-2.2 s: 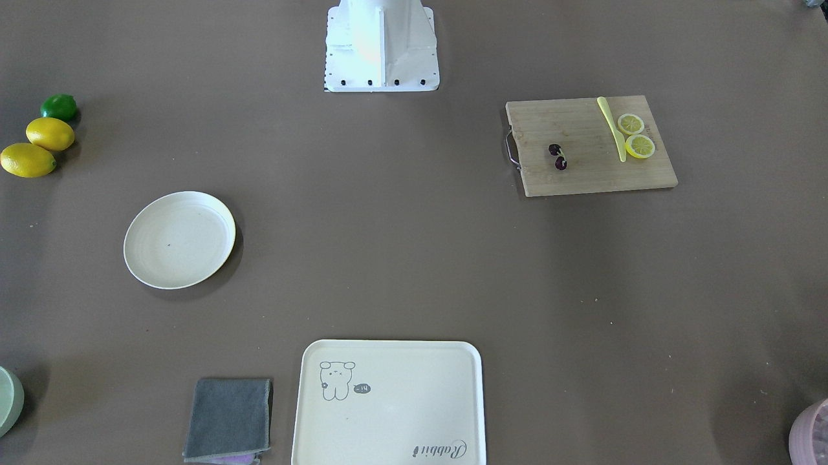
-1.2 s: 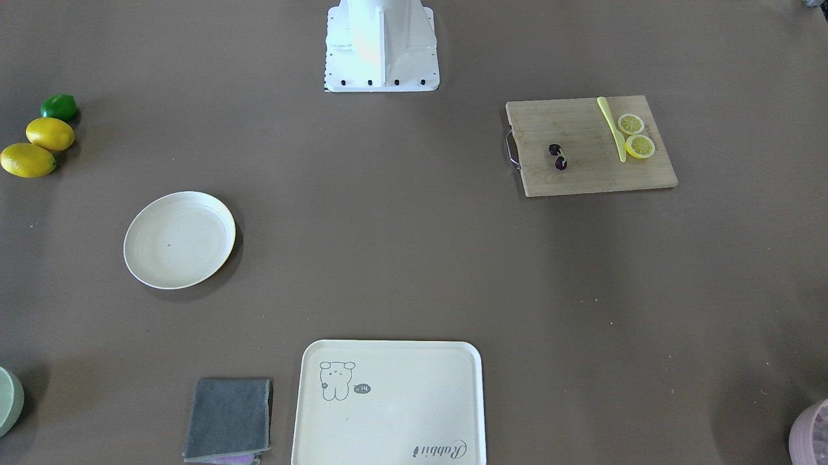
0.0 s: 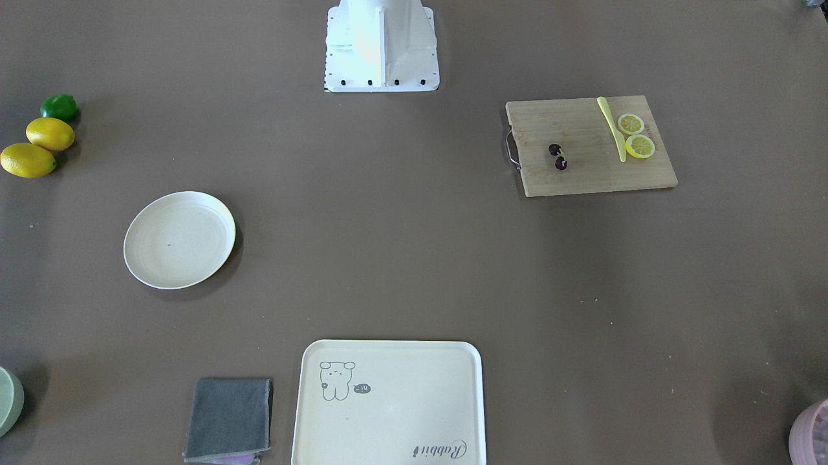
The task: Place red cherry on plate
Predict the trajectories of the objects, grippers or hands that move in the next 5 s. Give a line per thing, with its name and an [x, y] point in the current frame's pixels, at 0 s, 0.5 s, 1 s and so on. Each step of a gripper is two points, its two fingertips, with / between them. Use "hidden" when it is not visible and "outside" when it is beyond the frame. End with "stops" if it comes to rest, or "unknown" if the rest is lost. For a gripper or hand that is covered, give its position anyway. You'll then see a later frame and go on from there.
white round plate: [180, 240] [180, 240] [180, 240] [180, 240] [180, 240] [180, 240] [180, 240] [180, 240] [180, 240] [193, 238] [239, 233]
robot's right gripper: outside outside outside outside outside outside [90, 227]/[39, 241] [146, 230]/[100, 243] [151, 235]/[112, 246] [146, 246]/[142, 246] [159, 243]/[156, 244]

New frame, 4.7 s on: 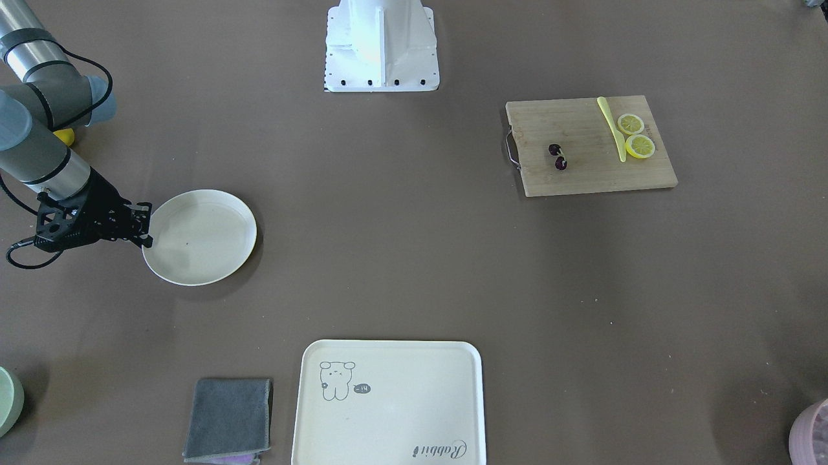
white round plate: [199, 238] [260, 230] [320, 222] [380, 215] [385, 215] stops
robot's left gripper: outside outside outside outside [822, 199]/[774, 197] [728, 197]/[683, 197] [642, 182]/[600, 187] [598, 154]/[556, 161] [577, 147]/[539, 154] [576, 152]/[542, 158] [573, 154]/[551, 157]
robot's right gripper: [150, 246]/[147, 246] [178, 243]/[175, 243] [287, 234]/[285, 235] [333, 221]/[332, 221] [340, 217]/[338, 217] [350, 217]/[331, 222] [342, 226]/[300, 235] [288, 253]/[242, 261] [268, 260]/[221, 268] stops

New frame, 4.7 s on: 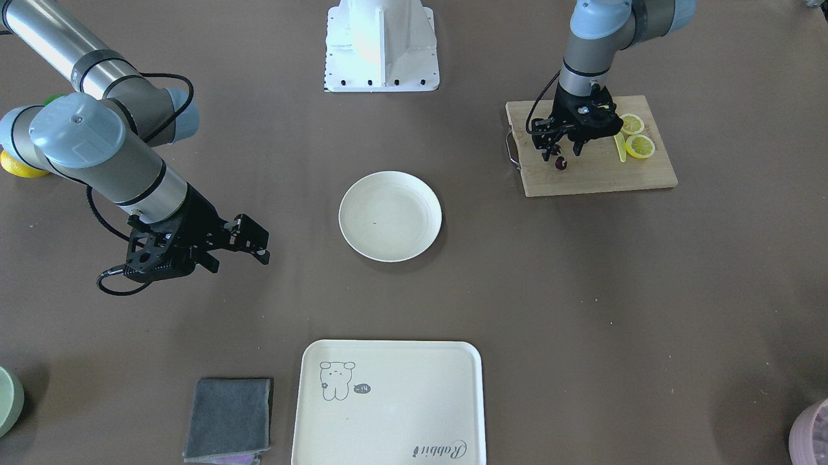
pair of dark red cherries: [558, 156] [556, 157] [552, 158] [517, 164] [482, 170] [447, 177] [403, 202] [396, 204] stops
robot's left gripper: [576, 153]/[546, 158] [566, 155]/[556, 156] [561, 153]/[560, 153] [556, 144]/[555, 144] [502, 158]/[501, 158] [442, 176]/[441, 176] [409, 197]/[408, 198] [398, 197]/[396, 197] [412, 188]/[378, 192] [498, 214]/[450, 215] [684, 247]/[624, 243]
robot's right gripper: [267, 261]/[221, 269] [267, 262]/[220, 270] [267, 262]/[220, 270] [266, 262]/[219, 270] [261, 262]/[214, 270] [257, 259]/[210, 267] [255, 258]/[208, 266] [256, 256]/[209, 264] [254, 252]/[207, 261] [199, 266]/[149, 271] [36, 275]/outside

